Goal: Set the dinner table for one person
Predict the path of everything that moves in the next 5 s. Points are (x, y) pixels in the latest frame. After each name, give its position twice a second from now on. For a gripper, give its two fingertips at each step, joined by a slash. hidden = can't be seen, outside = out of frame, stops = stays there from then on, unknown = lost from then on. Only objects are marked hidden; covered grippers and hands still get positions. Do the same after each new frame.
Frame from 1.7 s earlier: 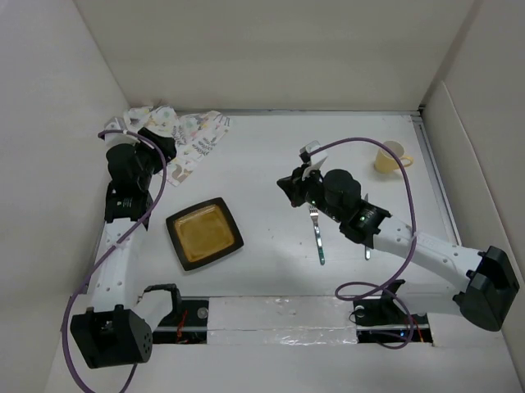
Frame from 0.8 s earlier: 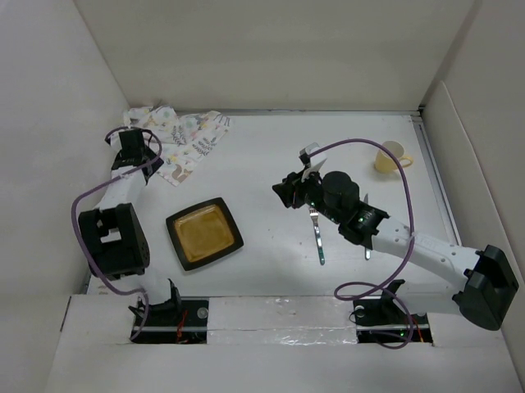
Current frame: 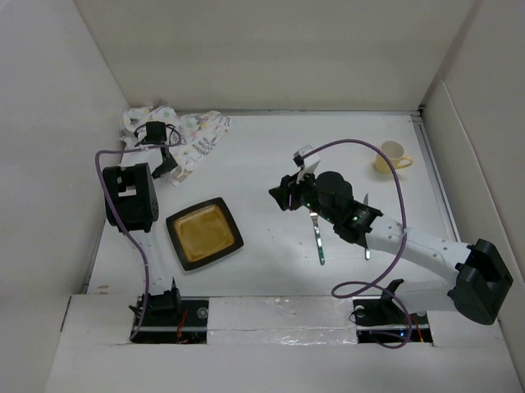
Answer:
animal-print cloth placemat: (174, 139) (204, 147) (229, 153) (237, 157) (236, 157) (241, 157) (249, 157) (250, 157) (252, 158) (256, 158) (254, 154)
robot's left gripper: (159, 174)/(168, 169) (206, 164)/(208, 163) (269, 160)/(281, 159) (212, 150)/(230, 144) (217, 156)/(236, 151) (219, 155)/(236, 152) (237, 164)/(239, 163) (227, 152)/(247, 148) (243, 170)/(259, 171) (240, 167)/(250, 169) (233, 155)/(235, 155)
robot's right gripper: (269, 189)/(278, 183) (270, 188)/(280, 183) (303, 170)/(303, 170) (288, 169)/(304, 169) (285, 163)/(298, 164) (295, 165)/(295, 165) (303, 157)/(303, 157) (306, 156)/(306, 156) (308, 158)/(308, 158) (309, 156)/(309, 156) (316, 155)/(316, 155)

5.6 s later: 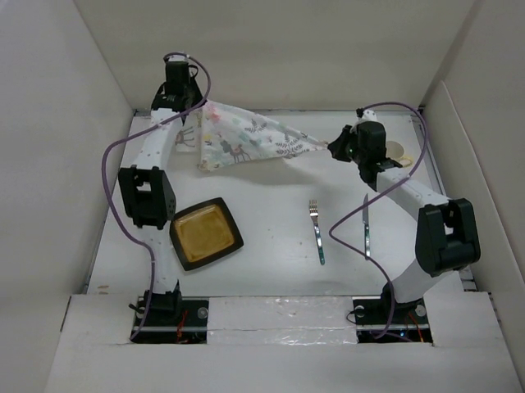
animal-print cloth placemat: (241, 138) (263, 158) (266, 158) (258, 149) (248, 137) (255, 140) (270, 137) (265, 114) (270, 156) (272, 161) (273, 163)
robot's left gripper: (196, 100)/(201, 98) (221, 148)/(236, 145) (205, 180)/(222, 173) (215, 167)/(217, 166) (158, 67)/(160, 65) (169, 125)/(171, 123) (182, 79)/(184, 78) (181, 105)/(183, 103) (201, 181)/(203, 180) (200, 189)/(202, 188) (191, 187)/(205, 177)
robot's right gripper: (330, 145)/(330, 145) (341, 155)/(341, 155) (339, 156)/(339, 156) (333, 149)/(333, 149) (326, 91)/(326, 91) (337, 122)/(337, 122) (338, 84)/(338, 84) (351, 91)/(351, 91) (338, 178)/(338, 178) (349, 191)/(349, 191) (349, 194)/(349, 194)

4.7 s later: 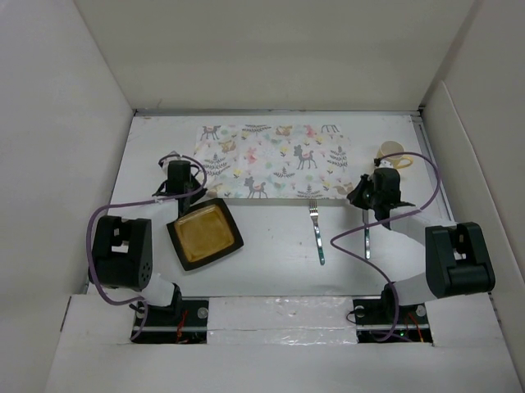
square black and amber plate: (204, 233) (205, 234) (206, 235) (206, 235) (205, 235) (202, 238) (211, 243) (234, 229) (238, 255) (240, 267) (235, 273)
robot's left gripper: (200, 189)/(202, 188) (186, 182)/(201, 171) (187, 200)/(200, 191) (201, 172)/(216, 166) (188, 175)/(207, 174) (181, 181)/(201, 180) (175, 181)/(196, 178) stops
robot's right gripper: (349, 195)/(349, 195) (345, 191)/(354, 195) (338, 179)/(341, 179) (277, 217)/(288, 212) (236, 234)/(245, 228) (227, 236)/(227, 236) (235, 244)/(235, 244) (260, 192)/(260, 192) (264, 235)/(264, 235) (261, 257)/(268, 255) (255, 259)/(257, 258)

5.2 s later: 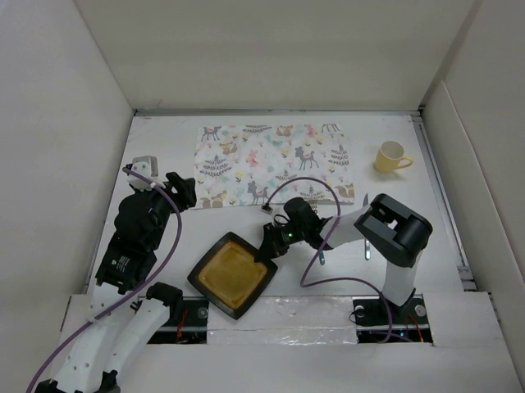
square black and amber plate: (232, 275) (247, 223) (262, 172) (268, 165) (275, 157) (275, 160) stops
robot's left gripper: (172, 181)/(193, 178) (173, 181)/(193, 178) (175, 181)/(195, 179) (179, 182)/(199, 180) (181, 182)/(200, 181) (181, 182)/(201, 181) (181, 182)/(200, 181) (190, 182)/(193, 182) (186, 182)/(195, 182) stops
robot's right gripper: (257, 261)/(257, 261) (257, 230)/(257, 230) (287, 154)/(287, 155) (293, 159)/(293, 159) (297, 155)/(297, 156) (296, 161)/(299, 170) (312, 151)/(318, 159) (320, 194)/(320, 194) (315, 241)/(325, 240) (318, 239)/(318, 239) (324, 235)/(324, 235)

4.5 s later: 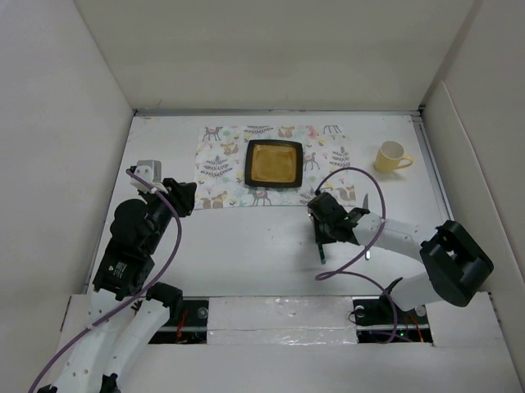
green-handled fork: (317, 231) (318, 227) (319, 224) (302, 209) (239, 172) (227, 173) (225, 171) (226, 166) stops
robot's left gripper: (186, 183)/(195, 183) (186, 183)/(195, 183) (186, 183)/(195, 183) (186, 183)/(195, 183) (184, 183)/(194, 182) (182, 183)/(192, 183) (182, 184)/(193, 183) (183, 183)/(193, 183) (183, 183)/(193, 183) (182, 184)/(193, 183) (173, 185)/(189, 186)
robot's right gripper: (318, 239)/(318, 239) (324, 235)/(324, 235) (325, 235)/(326, 235) (300, 212)/(301, 212) (238, 178)/(238, 178) (225, 183)/(226, 183) (225, 180)/(226, 180) (228, 172)/(229, 172) (222, 172)/(228, 172) (253, 164)/(253, 164) (355, 222)/(366, 227)

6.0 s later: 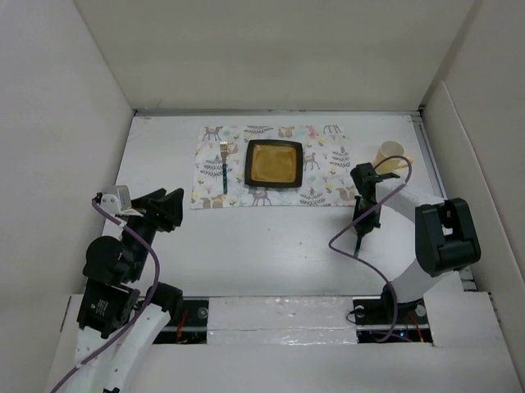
green-handled knife: (362, 225) (354, 201) (313, 165) (318, 165) stops
yellow mug: (391, 157) (391, 157) (391, 157) (391, 157) (391, 157) (391, 157) (391, 157) (391, 157) (375, 148) (354, 137) (334, 127)
robot's left gripper: (165, 188)/(181, 188) (167, 188)/(183, 188) (172, 186)/(188, 185) (174, 185)/(190, 185) stops
robot's right gripper: (359, 234)/(359, 234) (353, 209)/(353, 209) (316, 173)/(316, 173) (320, 171)/(320, 171) (316, 174)/(320, 174) (339, 148)/(339, 148) (409, 133)/(414, 136) (403, 144)/(408, 147) (400, 150)/(400, 150) (374, 128)/(374, 128) (345, 120)/(345, 120)

